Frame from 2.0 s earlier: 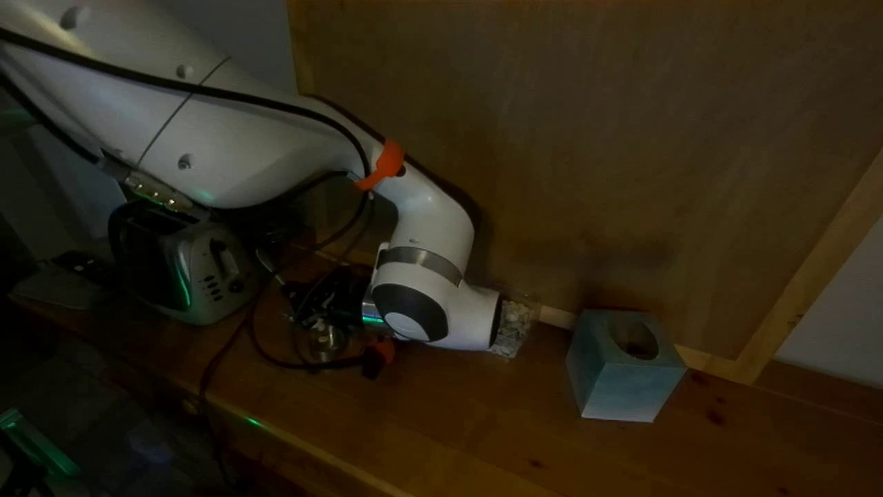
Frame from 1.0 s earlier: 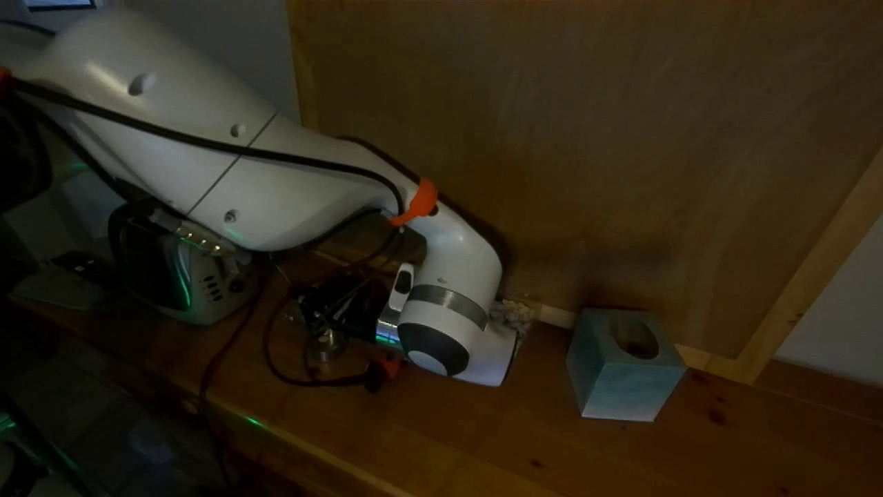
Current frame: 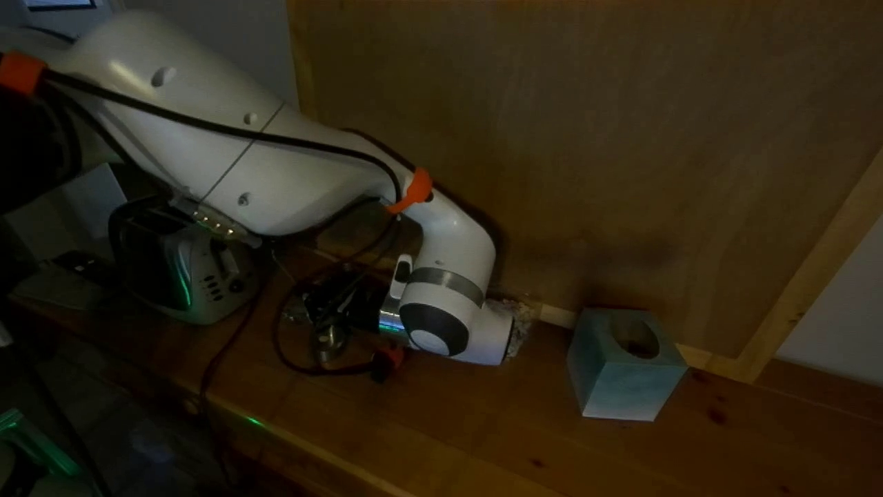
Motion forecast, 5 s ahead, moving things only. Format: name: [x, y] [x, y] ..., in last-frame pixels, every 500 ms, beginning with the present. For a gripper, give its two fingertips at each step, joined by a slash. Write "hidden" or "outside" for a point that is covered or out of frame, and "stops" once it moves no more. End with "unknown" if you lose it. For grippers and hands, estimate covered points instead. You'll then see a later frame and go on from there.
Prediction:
small steel saucepan: [326, 297] [335, 299] [345, 302] [353, 306] [352, 310] [352, 314] stops
gripper: [296, 292]/[293, 295] [321, 296]/[318, 299] [327, 299]/[324, 301] [340, 303]/[338, 306] [354, 311]/[351, 314] [368, 316]/[365, 318] [371, 321]/[367, 322] [371, 326]/[368, 328] stops

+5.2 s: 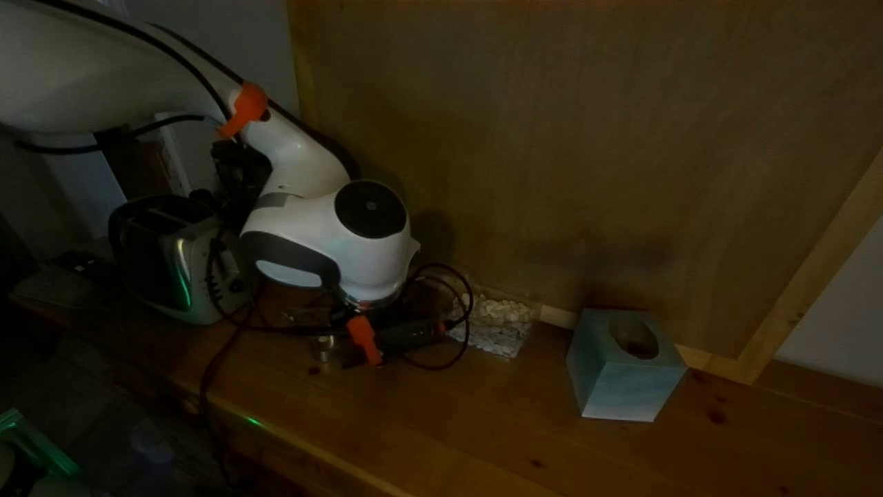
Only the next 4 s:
gripper: [371, 329]/[368, 330] [371, 329]/[367, 329] [373, 325]/[369, 326] [374, 325]/[370, 326] [374, 325]/[370, 326] [381, 324]/[363, 327] [397, 318]/[355, 329] [399, 318]/[357, 341] [399, 290]/[364, 321]

